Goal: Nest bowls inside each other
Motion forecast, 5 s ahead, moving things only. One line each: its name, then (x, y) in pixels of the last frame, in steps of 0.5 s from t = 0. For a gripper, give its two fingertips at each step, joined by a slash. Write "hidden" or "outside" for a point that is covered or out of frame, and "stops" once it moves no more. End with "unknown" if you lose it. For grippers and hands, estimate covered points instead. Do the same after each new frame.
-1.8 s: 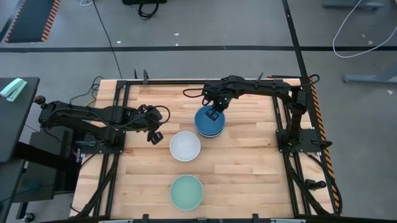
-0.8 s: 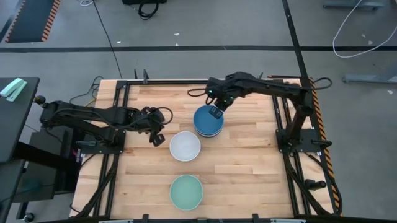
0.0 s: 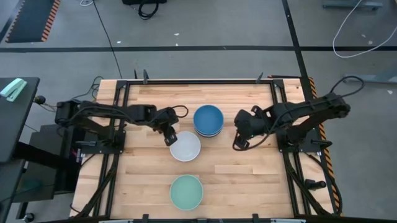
white bowl: (185, 146) (185, 146) (184, 145) (182, 145) (179, 147) (182, 144) (193, 130) (203, 119) (206, 119) stops
robot's left gripper: (175, 131)/(176, 134) (175, 133)/(176, 135) (174, 135)/(175, 138) (174, 136)/(175, 138) (175, 137)/(175, 137) (179, 132)/(179, 132) (188, 114)/(188, 115) (201, 107)/(201, 108) (202, 105)/(202, 105) (204, 106)/(204, 107) (203, 108)/(204, 109)
robot's right gripper: (237, 130)/(239, 128) (239, 131)/(241, 128) (239, 131)/(241, 129) (239, 131)/(240, 129) (238, 130)/(240, 128) (239, 130)/(240, 128) (239, 129)/(240, 127) (239, 129)/(240, 127) (243, 136)/(243, 136) stops

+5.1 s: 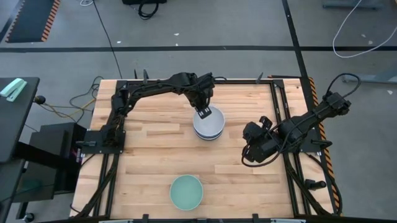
robot's left gripper: (204, 110)/(204, 110) (204, 111)/(205, 112) (203, 109)/(205, 112) (199, 106)/(201, 108) (188, 116)/(190, 119) (180, 147)/(181, 150) (173, 165)/(174, 168) (172, 150)/(173, 153) (170, 148)/(170, 149) (173, 167)/(173, 169) (174, 171)/(174, 175)
robot's right gripper: (244, 138)/(244, 137) (244, 138)/(244, 137) (244, 138)/(244, 137) (244, 138)/(244, 137) (244, 138)/(245, 138) (247, 145)/(247, 145) (249, 150)/(249, 149) stops

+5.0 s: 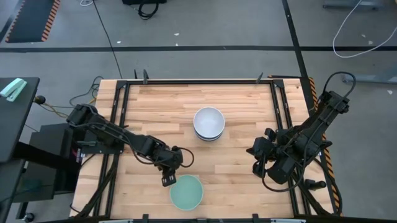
green bowl: (186, 192) (186, 192) (184, 190) (182, 187) (180, 183) (177, 178) (177, 174) (186, 160) (198, 134) (202, 121) (203, 119)
robot's left gripper: (174, 171)/(174, 175) (178, 174)/(178, 179) (177, 174)/(178, 179) (177, 173)/(178, 177) (177, 168)/(177, 168) (176, 163)/(176, 163) (174, 160)/(174, 160) (183, 147)/(183, 147) (196, 118)/(196, 118) (200, 106)/(200, 106) (200, 104)/(200, 104)

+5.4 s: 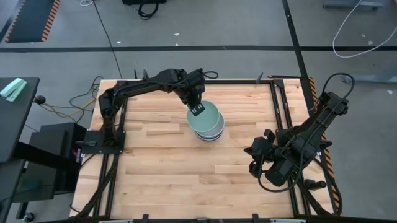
green bowl: (203, 116) (204, 119) (205, 120) (203, 122) stops
robot's left gripper: (197, 106)/(197, 106) (200, 109)/(200, 109) (199, 110)/(199, 110) (198, 110)/(198, 111) (199, 112)/(200, 114) (198, 112)/(200, 115) (198, 109)/(200, 114) (196, 102)/(198, 106) stops

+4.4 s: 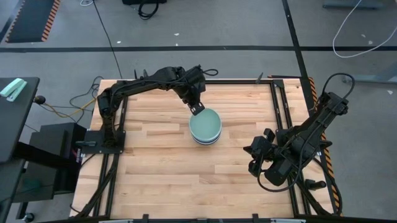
robot's left gripper: (199, 106)/(199, 106) (196, 107)/(196, 107) (200, 109)/(200, 109) (201, 112)/(201, 112) (200, 112)/(200, 112) (198, 112)/(199, 113) (201, 113)/(201, 114) (202, 113)/(202, 113) (196, 111)/(196, 112) (191, 107)/(191, 108) (193, 105)/(193, 105)
robot's right gripper: (244, 149)/(244, 148) (244, 149)/(244, 148) (244, 148)/(244, 147) (244, 148)/(244, 147) (243, 149)/(244, 148) (243, 149)/(244, 148) (242, 146)/(242, 146) (239, 142)/(239, 142) (220, 134)/(220, 134) (216, 133)/(216, 133) (222, 133)/(222, 133)

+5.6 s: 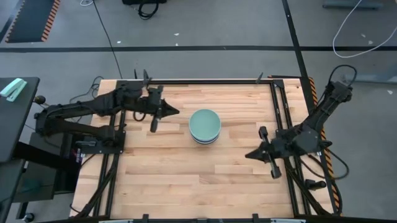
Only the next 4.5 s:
robot's left gripper: (181, 112)/(181, 112) (164, 111)/(164, 111) (161, 101)/(161, 103) (146, 102)/(146, 103) (138, 105)/(138, 106) (134, 108)/(134, 109) (140, 116)/(140, 117) (142, 118)/(142, 119) stops
robot's right gripper: (244, 156)/(244, 156) (257, 164)/(257, 164) (270, 151)/(270, 150) (281, 144)/(281, 144) (291, 135)/(291, 135) (293, 141)/(293, 141) (298, 170)/(298, 170) (294, 173)/(294, 173) (276, 161)/(276, 161) (264, 154)/(264, 154)

